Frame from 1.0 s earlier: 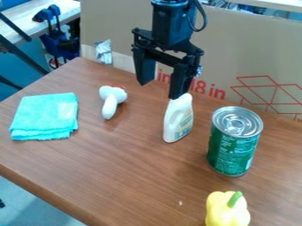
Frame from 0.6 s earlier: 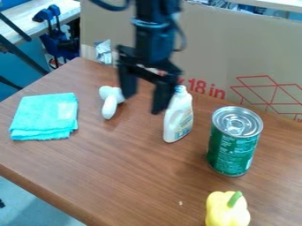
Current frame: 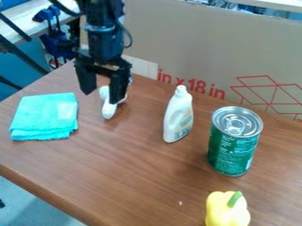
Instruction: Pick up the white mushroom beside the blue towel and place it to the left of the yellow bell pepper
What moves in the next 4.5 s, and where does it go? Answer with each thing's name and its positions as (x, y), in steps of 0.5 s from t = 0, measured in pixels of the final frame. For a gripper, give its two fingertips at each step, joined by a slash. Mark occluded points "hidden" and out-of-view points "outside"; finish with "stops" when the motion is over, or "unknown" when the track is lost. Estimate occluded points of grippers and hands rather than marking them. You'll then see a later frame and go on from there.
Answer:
white toy mushroom with red cap: (112, 100) (112, 100) (112, 100) (109, 101) (111, 100) (126, 103) (159, 141) (171, 168) (156, 176) (151, 183)
black robot gripper: (88, 93)/(115, 103) (92, 96)/(118, 104) (96, 104)/(121, 110) (96, 112)/(115, 117) (100, 114)/(114, 118) (114, 118)/(128, 122) (143, 155)/(159, 162) (153, 183)/(169, 190) (138, 190)/(156, 197) (142, 174)/(175, 187)

